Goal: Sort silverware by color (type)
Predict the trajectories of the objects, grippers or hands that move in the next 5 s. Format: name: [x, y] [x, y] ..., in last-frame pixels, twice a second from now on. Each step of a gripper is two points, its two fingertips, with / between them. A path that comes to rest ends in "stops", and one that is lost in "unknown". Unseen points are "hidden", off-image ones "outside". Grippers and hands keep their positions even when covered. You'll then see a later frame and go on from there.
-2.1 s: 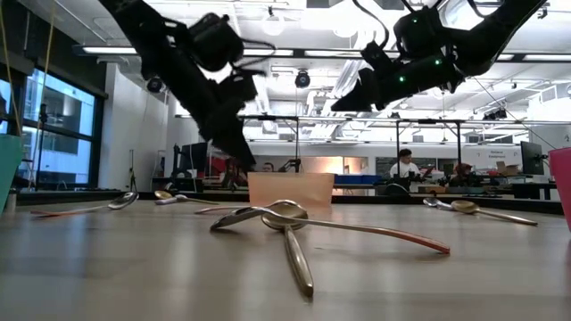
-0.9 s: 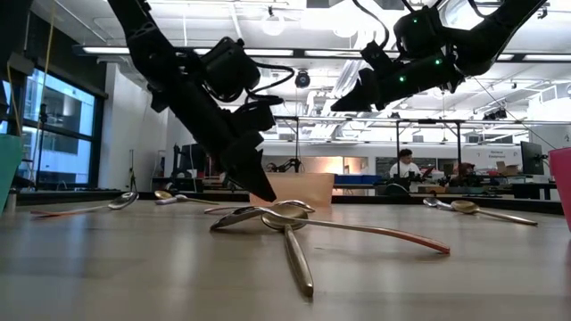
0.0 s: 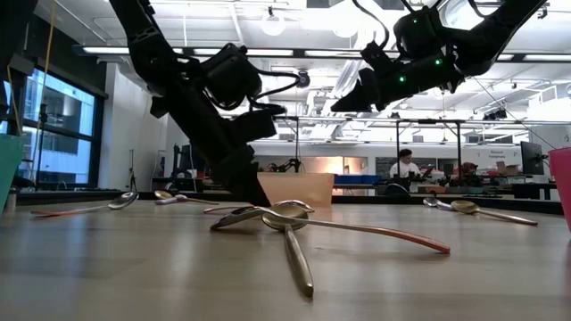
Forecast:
silver spoon with red handle: [260, 208] [259, 177] [279, 130] [280, 144] [280, 158] [281, 171] [294, 200] stops
robot's left gripper: [265, 211]/[266, 213] [265, 181]/[265, 181] [283, 130]/[283, 130] [287, 154]/[287, 154] [291, 163]/[291, 163] [288, 171]/[289, 171] [291, 154]/[291, 154] [287, 119]/[287, 119] [246, 116]/[246, 116] [217, 113]/[217, 113] [244, 133]/[240, 133]
robot's right gripper: [331, 110]/[331, 110] [331, 111]/[331, 111] [331, 110]/[331, 110] [331, 111]/[331, 111] [331, 111]/[331, 111] [331, 111]/[331, 111] [331, 111]/[331, 111] [332, 112]/[332, 112] [325, 113]/[325, 113] [345, 132]/[346, 133] [358, 134]/[357, 138]

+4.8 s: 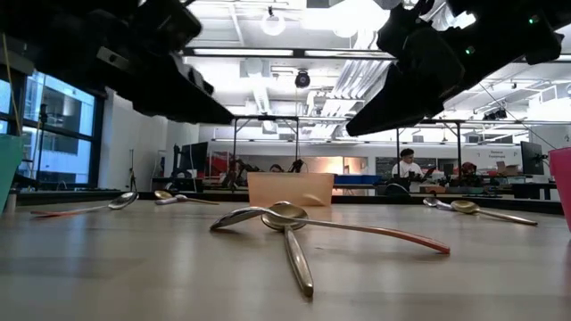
robot's left gripper: [233, 124]/[231, 123] [240, 128]/[239, 128] [244, 115]/[244, 115] [240, 99]/[240, 99] [224, 113]/[224, 113] [213, 127]/[213, 127] [210, 130]/[210, 130] [212, 130]/[212, 130] [212, 131]/[212, 131] [212, 133]/[212, 133] [210, 137]/[210, 137]
robot's right gripper: [349, 131]/[349, 133] [356, 141]/[357, 143] [317, 140]/[320, 142] [306, 123]/[307, 124] [297, 160]/[299, 160] [305, 169]/[306, 169] [298, 176]/[299, 176] [300, 199]/[304, 200] [305, 203]/[305, 203] [296, 183]/[296, 183] [294, 181]/[296, 181]

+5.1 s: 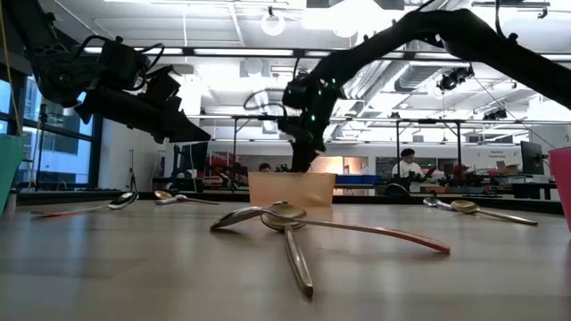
robot's left gripper: [210, 137]/[210, 137] [215, 135]/[215, 135] [221, 131]/[221, 131] [221, 145]/[221, 145] [202, 169]/[202, 169] [204, 188]/[201, 190] [204, 200]/[200, 203] [200, 204]/[200, 205] [205, 188]/[205, 188] [202, 138]/[202, 138] [191, 141]/[190, 142]
robot's right gripper: [293, 172]/[295, 173] [284, 141]/[284, 141] [345, 126]/[345, 126] [349, 124]/[349, 124] [327, 96]/[327, 96] [325, 92]/[325, 92] [323, 86]/[323, 86] [322, 85]/[322, 85] [320, 79]/[320, 79] stops

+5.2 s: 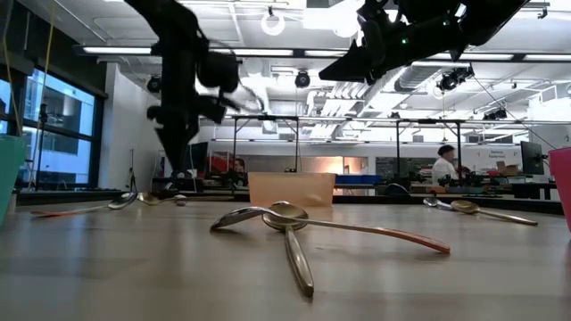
gold spoon: [181, 198] [181, 198] [179, 193] [169, 160] [108, 104] [37, 85] hidden hidden hidden hidden hidden
robot's left gripper: [178, 168]/[175, 168] [175, 198]/[172, 200] [174, 203]/[174, 203] [179, 170]/[179, 170] [116, 106]/[116, 106] outside outside outside outside outside [132, 85]/[132, 85]

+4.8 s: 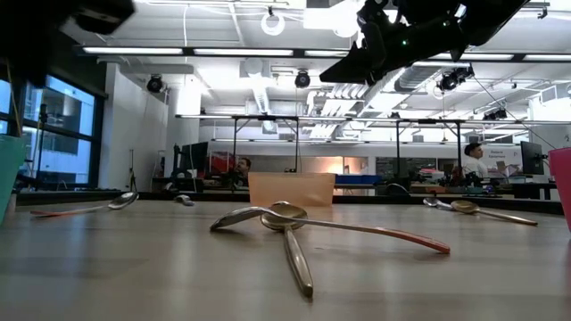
silver spoon with lavender handle: [441, 205] [441, 205] [441, 205] [441, 205] [441, 205] [441, 205] [441, 205] [439, 205] [432, 201] [437, 180] [484, 136]
robot's left gripper: [48, 91]/[48, 91] [213, 79]/[213, 79] [225, 99]/[225, 99] [210, 117]/[210, 117] [213, 120]/[213, 120] [218, 126]/[218, 126] [219, 127]/[219, 127] [215, 138]/[215, 138] stops
robot's right gripper: [320, 79]/[320, 79] [320, 80]/[320, 80] [323, 88]/[323, 88] [379, 124]/[379, 124] [425, 155]/[435, 155] [438, 168]/[449, 167] [428, 193]/[440, 192] [431, 212]/[443, 210] [430, 211]/[431, 211] [420, 182]/[421, 182] [465, 141]/[467, 141]

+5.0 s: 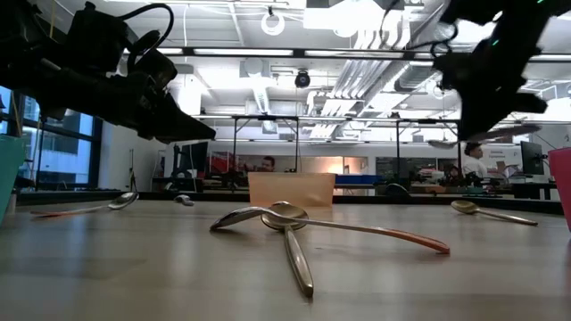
robot's right gripper: [465, 141]/[467, 141] outside outside outside outside outside [402, 104]/[403, 113] [359, 177]/[364, 189] [309, 212]/[317, 212] [333, 231]/[338, 231] [337, 238]/[341, 236]

